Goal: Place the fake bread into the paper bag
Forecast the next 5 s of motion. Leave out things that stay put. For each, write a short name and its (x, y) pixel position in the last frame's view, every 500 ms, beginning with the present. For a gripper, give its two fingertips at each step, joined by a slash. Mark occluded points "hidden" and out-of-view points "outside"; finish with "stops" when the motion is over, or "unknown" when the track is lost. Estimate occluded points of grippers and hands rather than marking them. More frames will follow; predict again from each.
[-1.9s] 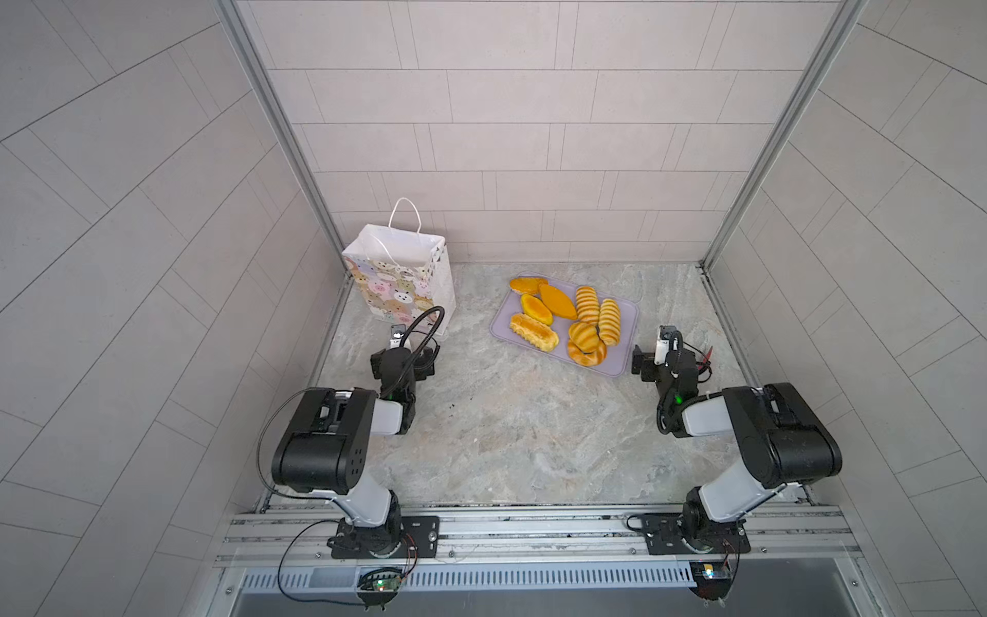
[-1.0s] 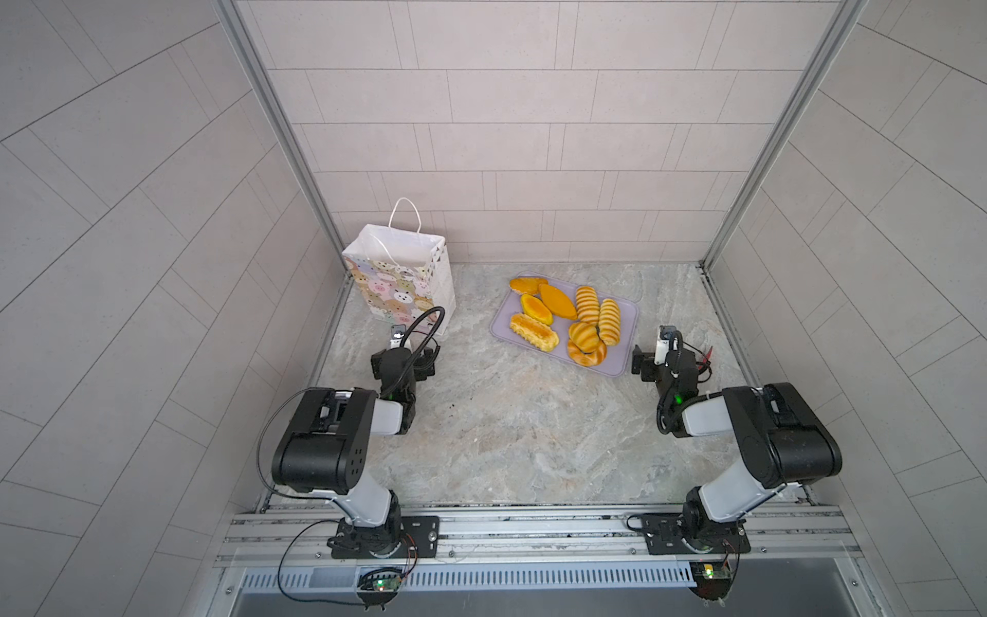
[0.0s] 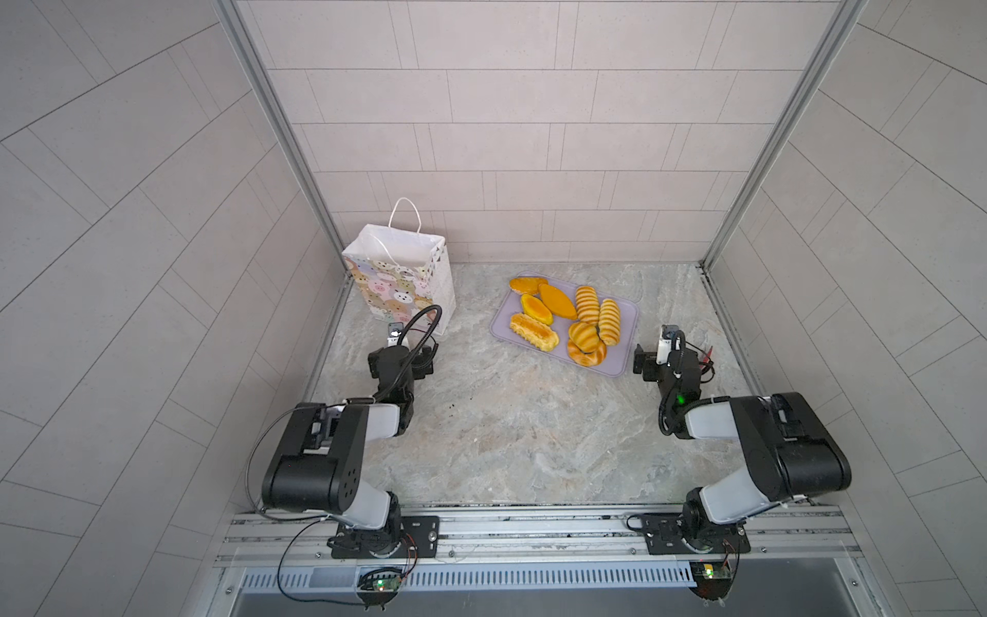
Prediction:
white patterned paper bag: (402, 281) (402, 281) (402, 281) (402, 281) (402, 281) (402, 281) (401, 284) (418, 306) (436, 331) (450, 353) (464, 375)
left gripper: (386, 346)/(429, 342) (373, 322)/(402, 340) (376, 319)/(399, 344) (391, 296)/(412, 321) (403, 260)/(423, 280) (398, 265)/(411, 276) (395, 270)/(401, 275) (396, 294)/(402, 300) (405, 323)/(410, 329) (417, 347)/(421, 353) (428, 372)/(431, 378)
right gripper: (638, 347)/(679, 350) (660, 335)/(683, 320) (659, 341)/(672, 322) (642, 350)/(646, 330) (624, 353)/(622, 331) stops

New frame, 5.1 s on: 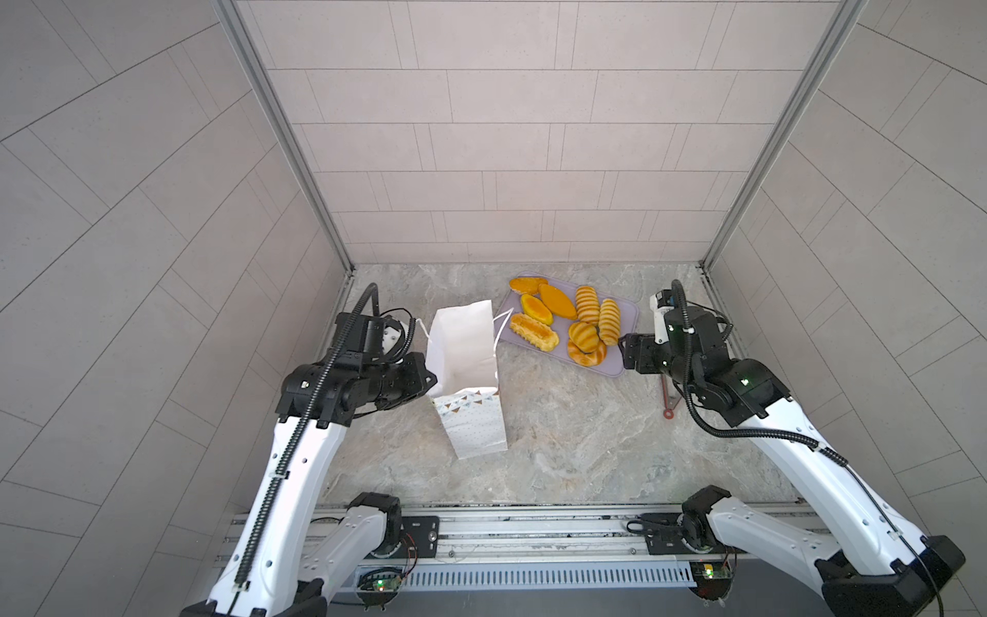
red kitchen tongs: (680, 370) (680, 370) (680, 370) (680, 370) (680, 370) (680, 370) (680, 369) (674, 367) (680, 367) (675, 354) (666, 347)
left gripper: (430, 376)/(433, 383) (430, 359)/(441, 376) (421, 327)/(438, 349) (419, 307)/(432, 329) (419, 315)/(433, 335) (406, 318)/(424, 333) stops
right gripper: (623, 359)/(623, 338) (629, 359)/(631, 336) (643, 356)/(649, 335) (655, 361)/(669, 338) (662, 375)/(686, 358) (654, 378)/(697, 389) (652, 373)/(696, 384) (659, 370)/(686, 378) (666, 372)/(689, 378) (666, 362)/(684, 361) (657, 356)/(675, 351)

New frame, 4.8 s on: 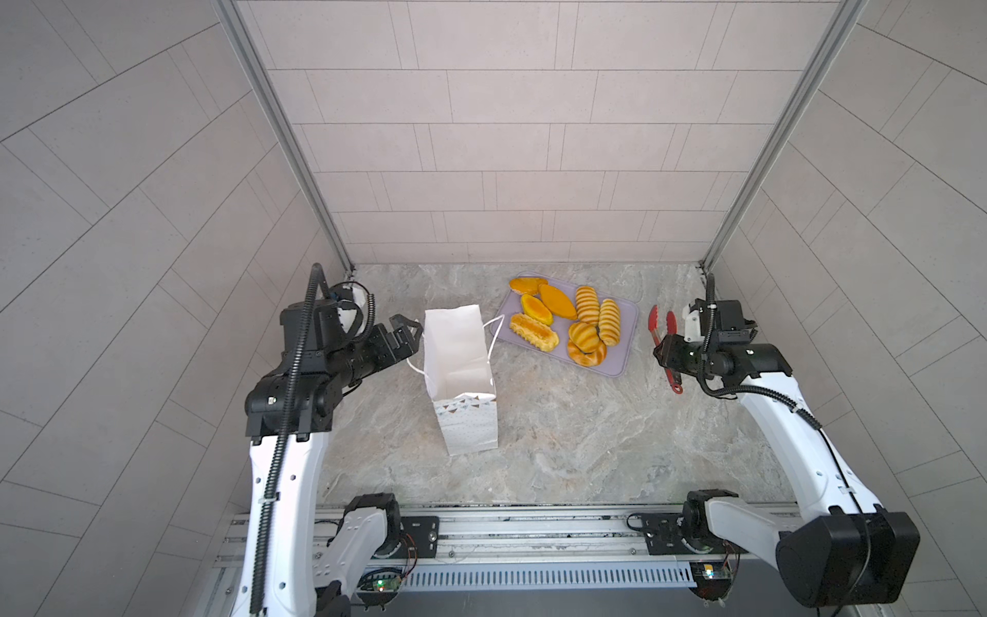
red kitchen tongs: (668, 347) (662, 346) (650, 339) (634, 329) (631, 322) (627, 317) (623, 314) (620, 313) (618, 314) (620, 313) (627, 305)
left gripper: (401, 316)/(423, 330) (396, 313)/(418, 328) (401, 321)/(420, 338) (410, 336)/(425, 355) (424, 349)/(433, 370) (427, 359)/(431, 372) stops
right gripper: (659, 356)/(677, 352) (654, 354)/(671, 348) (643, 346)/(659, 340) (628, 335)/(644, 329) (625, 329)/(641, 322) (622, 323)/(635, 316) (618, 320)/(630, 312) (615, 319)/(626, 311) (614, 318)/(625, 311) (617, 317)/(626, 311) (624, 310)/(633, 303)

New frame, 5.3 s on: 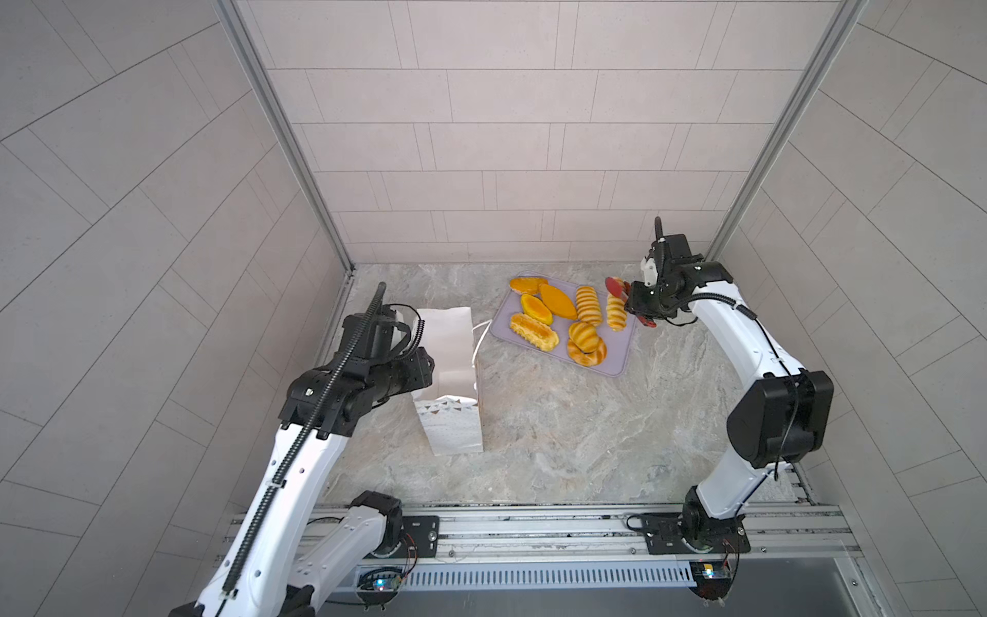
red kitchen tongs: (631, 301) (621, 295) (587, 279) (547, 273) (502, 279) (492, 304) (492, 324) (493, 324) (494, 325) (496, 324) (514, 310)
long striped bread loaf: (617, 305) (602, 293) (560, 271) (516, 264) (468, 269) (461, 295) (464, 316) (459, 340) (454, 365) (454, 388) (464, 401)
right gripper: (628, 305)/(637, 299) (619, 303)/(629, 297) (587, 293)/(598, 285) (551, 292)/(562, 283) (510, 301)/(520, 291) (497, 321)/(507, 312) (495, 339)/(506, 330) (494, 341)/(507, 330) (493, 343)/(509, 330) (493, 342)/(512, 329) (510, 330)/(529, 317)

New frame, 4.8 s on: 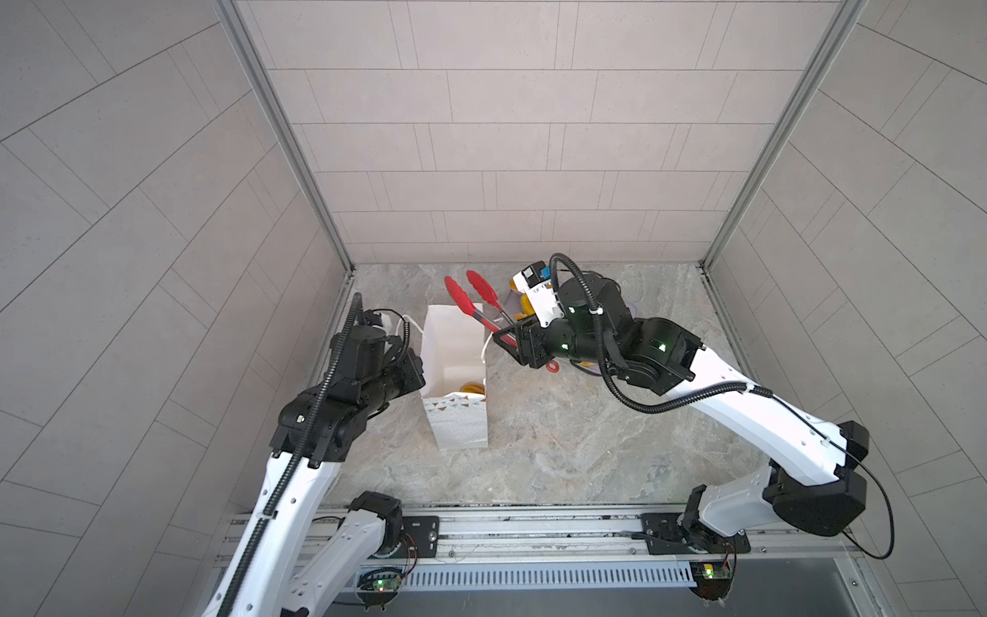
red kitchen tongs: (500, 318) (535, 299) (600, 295) (611, 329) (607, 334) (604, 339) (600, 344) (598, 344) (598, 344) (600, 340) (603, 329)
right gripper: (497, 338)/(515, 324) (531, 318)/(549, 305) (594, 307)/(611, 299) (605, 336)/(622, 329) (600, 340)/(617, 332) (597, 345)/(613, 338) (594, 350)/(609, 342) (594, 349)/(607, 341) (595, 348)/(606, 342) (597, 345)/(608, 339) (601, 334)/(612, 328)

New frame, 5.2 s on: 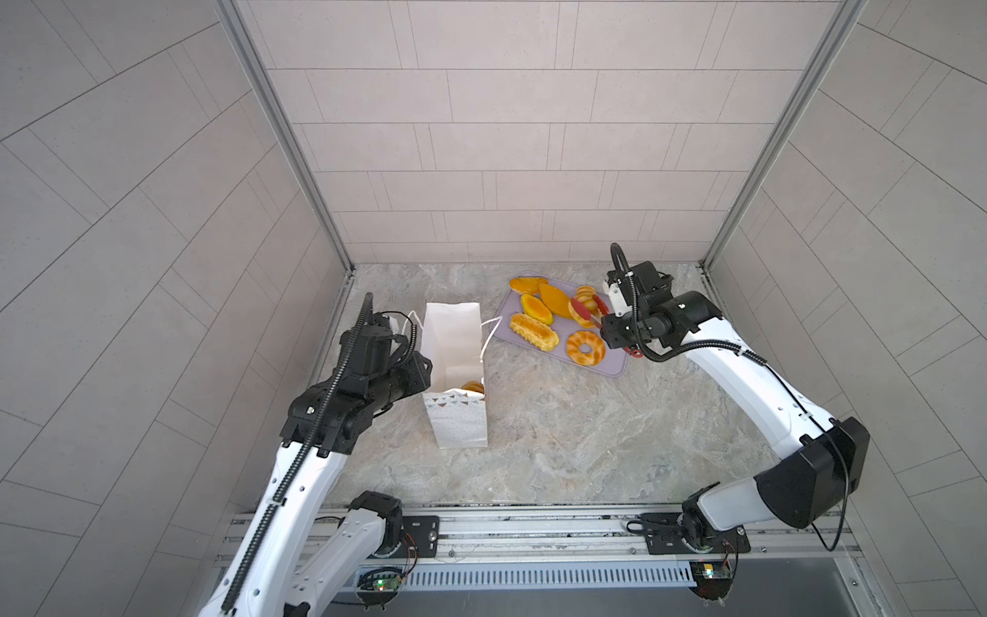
red kitchen tongs: (605, 324) (603, 316) (588, 301) (549, 304) (517, 313) (504, 327) (500, 333) (501, 333) (503, 329) (512, 310) (575, 279)
round striped bun: (583, 310) (575, 299) (549, 278) (498, 278) (470, 294) (458, 312) (457, 319) (463, 359) (450, 369) stops
right gripper: (603, 330)/(614, 324) (601, 324)/(612, 316) (586, 313)/(598, 304) (552, 321)/(566, 310) (523, 333)/(537, 322) (507, 346)/(520, 333) (502, 352)/(515, 340) (499, 354)/(516, 338) (500, 352)/(518, 335) (507, 332)/(526, 316) (568, 293)/(586, 282)

